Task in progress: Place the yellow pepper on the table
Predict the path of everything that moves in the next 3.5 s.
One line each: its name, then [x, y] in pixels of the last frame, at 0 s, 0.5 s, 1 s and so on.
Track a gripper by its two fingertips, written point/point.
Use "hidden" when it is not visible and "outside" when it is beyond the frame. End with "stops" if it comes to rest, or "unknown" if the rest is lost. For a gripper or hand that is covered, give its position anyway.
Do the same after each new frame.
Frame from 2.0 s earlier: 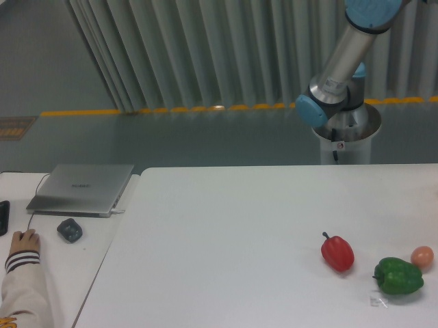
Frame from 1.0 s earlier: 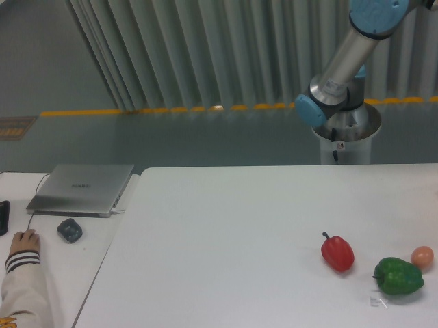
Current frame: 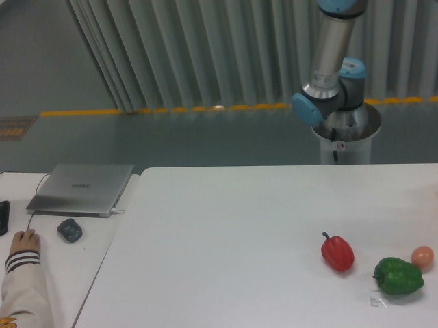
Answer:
yellow bell pepper: hidden [437, 186] [407, 210] [385, 231] [378, 226] [374, 223] stops
gripper: outside outside [411, 210]/[404, 204] [399, 236]/[386, 225] [412, 235]/[382, 211] outside/[431, 198] outside outside

